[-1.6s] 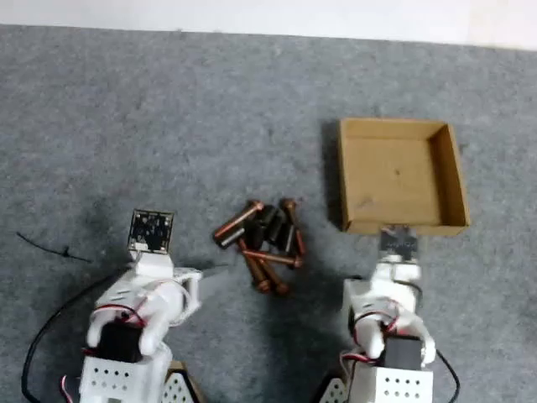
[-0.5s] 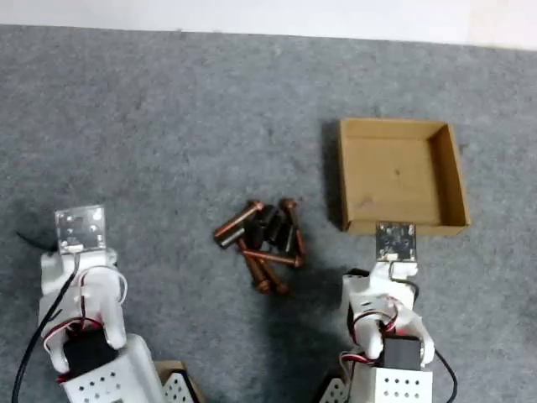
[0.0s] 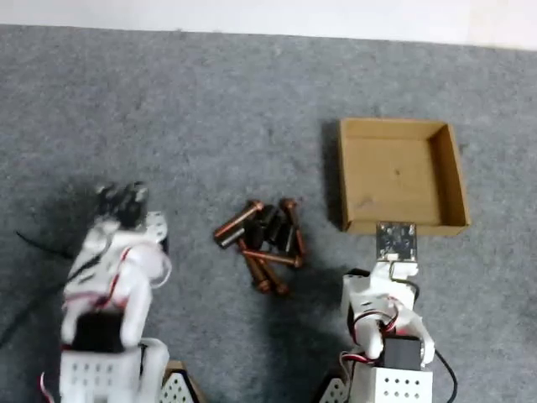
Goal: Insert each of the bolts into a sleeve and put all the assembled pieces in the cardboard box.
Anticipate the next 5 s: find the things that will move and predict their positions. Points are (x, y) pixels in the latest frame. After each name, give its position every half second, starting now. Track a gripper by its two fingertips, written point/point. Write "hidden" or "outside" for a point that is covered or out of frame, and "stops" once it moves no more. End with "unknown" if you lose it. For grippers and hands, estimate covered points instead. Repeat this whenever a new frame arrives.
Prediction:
left gripper: (124, 252)/(146, 254) (129, 247)/(150, 248) (134, 242)/(155, 243) (139, 237)/(159, 238) stops
right gripper: (356, 274)/(368, 274) (336, 256)/(347, 255) (315, 238)/(327, 236) (295, 221)/(307, 217) (270, 232)/(290, 225) (277, 233)/(299, 228) (278, 240)/(300, 235) (277, 241)/(297, 236) (279, 241)/(299, 236) stops

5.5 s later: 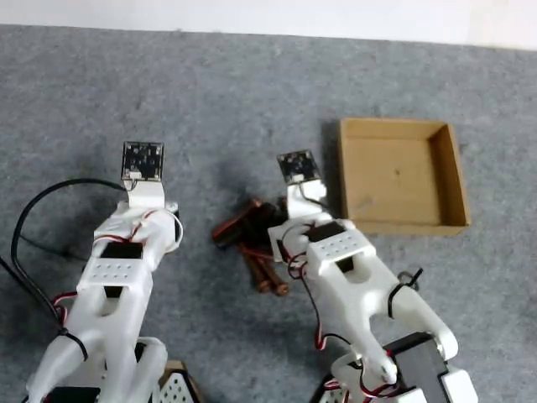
black metal sleeve: hidden hidden (298, 218) (308, 216) (332, 213) (359, 211) (347, 201) (357, 184) (365, 175) (354, 184) (370, 191)
cardboard box: (402, 176) (402, 176) (402, 176) (402, 176) (405, 174) (409, 171) (409, 170) (418, 168) stops
left gripper: (139, 237)/(159, 238) (139, 237)/(159, 238) (141, 237)/(161, 238) (197, 236)/(213, 248) (228, 238)/(238, 255) (248, 240)/(253, 261) (254, 244)/(259, 265) (258, 249)/(262, 270) (258, 250)/(263, 271) (256, 241)/(263, 262) (260, 243)/(264, 263)
right gripper: (280, 238)/(295, 234) (287, 234)/(302, 231) (291, 228)/(306, 225) (301, 224)/(316, 222) (324, 220)/(339, 221) (350, 217)/(365, 219) (339, 209)/(355, 210) (348, 190)/(363, 193) (356, 182)/(371, 185) (345, 191)/(360, 193) (361, 196)/(377, 199)

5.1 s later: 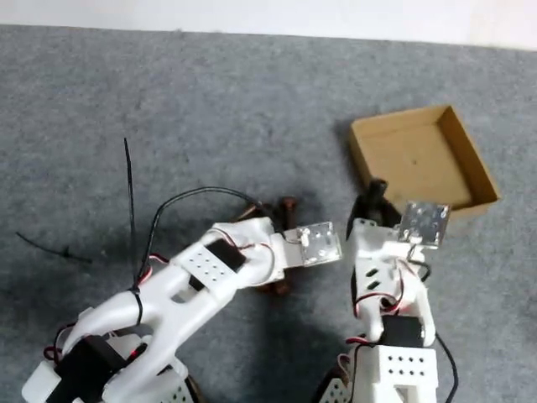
black metal sleeve: (375, 192) (379, 194) (382, 195) (383, 196) (384, 197) (385, 197) (384, 197) (373, 194) (343, 188) (321, 180) (304, 185)
copper bolt: hidden hidden hidden hidden hidden (272, 258) (272, 258) hidden hidden (244, 165) (237, 162)
left gripper: (261, 243)/(264, 264) (264, 246)/(266, 267) (266, 246)/(268, 267) (267, 247)/(268, 267) (268, 249)/(268, 266) (268, 251)/(268, 265) (268, 251)/(268, 260) (264, 240)/(266, 249) (250, 212)/(256, 220) (238, 174)/(249, 175) (234, 163)/(248, 159)
right gripper: (366, 197)/(382, 200) (369, 199)/(385, 203) (372, 199)/(388, 204) (373, 200)/(389, 204) (374, 201)/(390, 205) (375, 201)/(391, 206) (374, 201)/(390, 205) (363, 199)/(379, 202) (335, 193)/(351, 191) (311, 186)/(329, 183) (294, 191)/(313, 186)

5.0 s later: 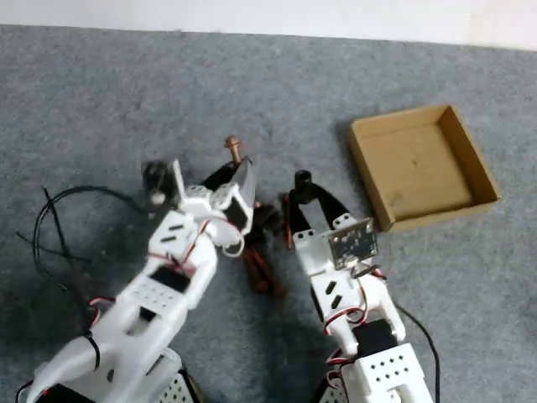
black metal sleeve: (304, 185) (294, 193) (289, 197) (285, 202) (283, 204) (281, 207) (279, 210) (280, 210) (282, 209) (284, 208) hidden
copper bolt: (237, 162) (243, 156) (251, 160) (259, 163) (261, 164) (262, 165) (263, 166) (262, 168) (263, 171) (269, 174) (278, 178)
left gripper: (234, 163)/(248, 159) (238, 157)/(253, 154) (246, 160)/(261, 157) (254, 163)/(269, 161) (256, 165)/(272, 163) (257, 166)/(273, 164) (258, 167)/(274, 165) (258, 168)/(273, 166) (259, 172)/(274, 169) (264, 175)/(280, 172) (272, 178)/(288, 176)
right gripper: (294, 191)/(313, 186) (285, 197)/(302, 191) (281, 201)/(298, 194) (278, 205)/(294, 198) (276, 208)/(292, 200) (274, 210)/(290, 201) (273, 212)/(289, 203) (273, 212)/(289, 203) (275, 212)/(290, 203) stops

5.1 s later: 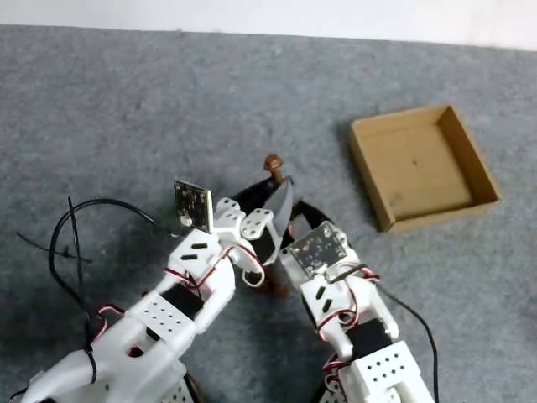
black metal sleeve: hidden hidden (284, 202) (285, 201) (294, 198) (320, 192) (352, 183) hidden hidden hidden hidden
copper bolt: (279, 179) (283, 194) (287, 208) (289, 208) (298, 205) (323, 199) (354, 190) hidden (404, 155) hidden hidden
left gripper: (274, 179)/(289, 177) (263, 182)/(295, 181) (253, 185)/(300, 185) (235, 170)/(278, 164) (216, 163)/(257, 152) (205, 165)/(245, 150) (201, 167)/(240, 147) (201, 167)/(240, 144) (201, 166)/(240, 144) (201, 166)/(240, 144) (190, 164)/(228, 139)
right gripper: (279, 211)/(294, 203) (279, 210)/(294, 202) (279, 209)/(294, 201) (280, 208)/(296, 200) (287, 204)/(304, 197) (312, 198)/(329, 193) (344, 189)/(362, 186) (368, 164)/(387, 163) (389, 154)/(406, 153) (397, 162)/(419, 162) (364, 180)/(389, 180)

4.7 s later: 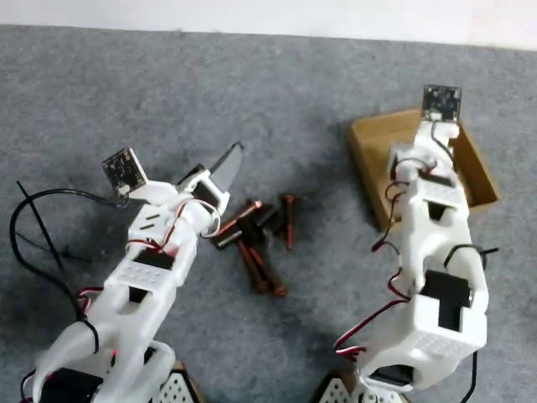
left gripper: (201, 166)/(240, 144) (184, 162)/(221, 136) (167, 157)/(201, 128) (157, 154)/(190, 123) stops
right gripper: (397, 165)/(422, 166) (342, 191)/(366, 189) (288, 218)/(310, 211) (258, 232)/(280, 225) (265, 230)/(287, 224) (275, 222)/(297, 218) (276, 217)/(298, 213) (267, 223)/(288, 217) (268, 225)/(287, 219) stops

